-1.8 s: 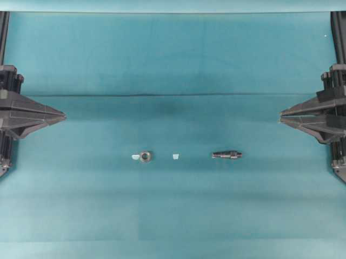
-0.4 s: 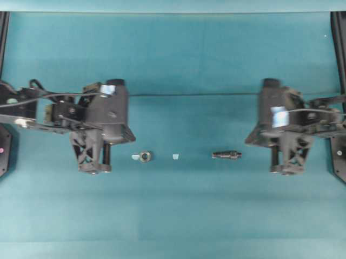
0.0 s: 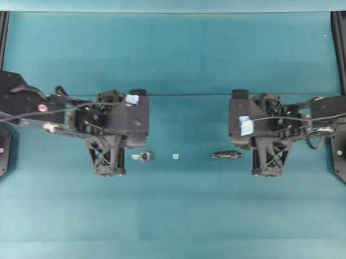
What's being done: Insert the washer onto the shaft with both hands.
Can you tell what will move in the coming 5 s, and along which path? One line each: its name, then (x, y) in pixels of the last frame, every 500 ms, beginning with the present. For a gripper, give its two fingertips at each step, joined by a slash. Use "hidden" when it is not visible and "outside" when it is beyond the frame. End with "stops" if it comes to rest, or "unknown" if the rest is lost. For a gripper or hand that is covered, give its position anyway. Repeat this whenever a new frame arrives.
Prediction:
robot's left gripper: (145, 145)/(145, 146) (145, 143)/(145, 152) (144, 137)/(143, 169) (147, 144)/(147, 175) (149, 144)/(149, 175) stops
robot's right gripper: (237, 144)/(237, 144) (234, 152)/(234, 142) (232, 164)/(230, 130) (234, 166)/(231, 134) (232, 167)/(230, 136) (231, 168)/(229, 137) (231, 168)/(230, 137) (232, 169)/(230, 137) (234, 168)/(232, 137) (235, 168)/(233, 137) (235, 166)/(233, 139)

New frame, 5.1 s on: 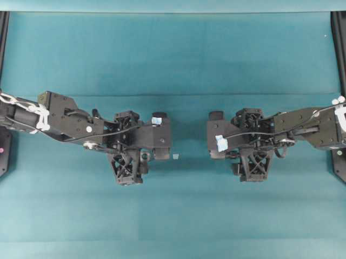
metal washer: (145, 156) (145, 156) (145, 156) (145, 156) (145, 156) (145, 156) (145, 156) (144, 155) hidden hidden (164, 148)
dark metal shaft: (227, 155) (227, 155) (227, 154) (227, 154) (227, 154) (227, 154) (226, 153) (225, 148) (223, 146) (220, 148) (217, 151)
robot's left gripper: (150, 145)/(151, 171) (151, 152)/(151, 165) (151, 154)/(151, 166) (151, 156)/(151, 168) (151, 156)/(151, 168) (151, 156)/(151, 168) (151, 156)/(151, 168) (151, 154)/(151, 166) (153, 151)/(153, 164) (159, 145)/(159, 158) (168, 141)/(167, 155)
robot's right gripper: (234, 163)/(233, 142) (233, 157)/(233, 150) (233, 154)/(233, 149) (233, 154)/(232, 150) (232, 154)/(232, 150) (232, 153)/(232, 150) (232, 153)/(232, 150) (231, 149)/(231, 146) (227, 145)/(227, 142) (225, 146)/(225, 142) (221, 152)/(221, 148)

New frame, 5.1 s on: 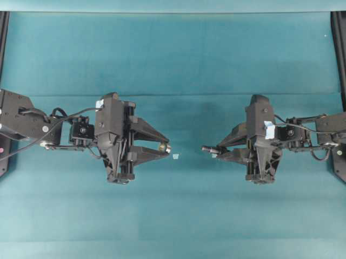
metal washer: (164, 148) (166, 148) (174, 151) (180, 153) (185, 155) (189, 156) (191, 156) stops
dark metal shaft: (216, 151) (212, 153) (208, 159) (204, 159) (201, 158) (198, 158) (197, 158) (195, 157) stops
robot's left gripper: (167, 141)/(167, 155) (169, 142)/(169, 156) (177, 145)/(177, 159) (185, 149)/(184, 163) (189, 150)/(189, 163) (192, 150)/(192, 164) (194, 151)/(194, 164) (194, 151)/(194, 165) (198, 152)/(198, 165) (198, 151)/(198, 165) (202, 140)/(202, 172)
robot's right gripper: (221, 152)/(221, 148) (217, 153)/(217, 150) (212, 160)/(212, 157) (210, 160)/(209, 157) (207, 160)/(206, 156) (204, 159)/(204, 156) (203, 159)/(203, 156) (200, 158)/(200, 154) stops

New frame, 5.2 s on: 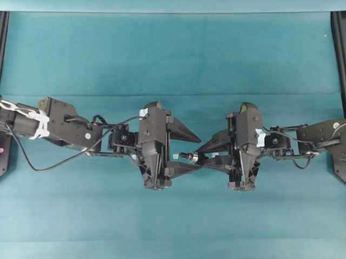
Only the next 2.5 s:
robot's left gripper: (202, 141)/(202, 173) (184, 142)/(183, 174) (146, 139)/(144, 170) (130, 138)/(128, 170) stops

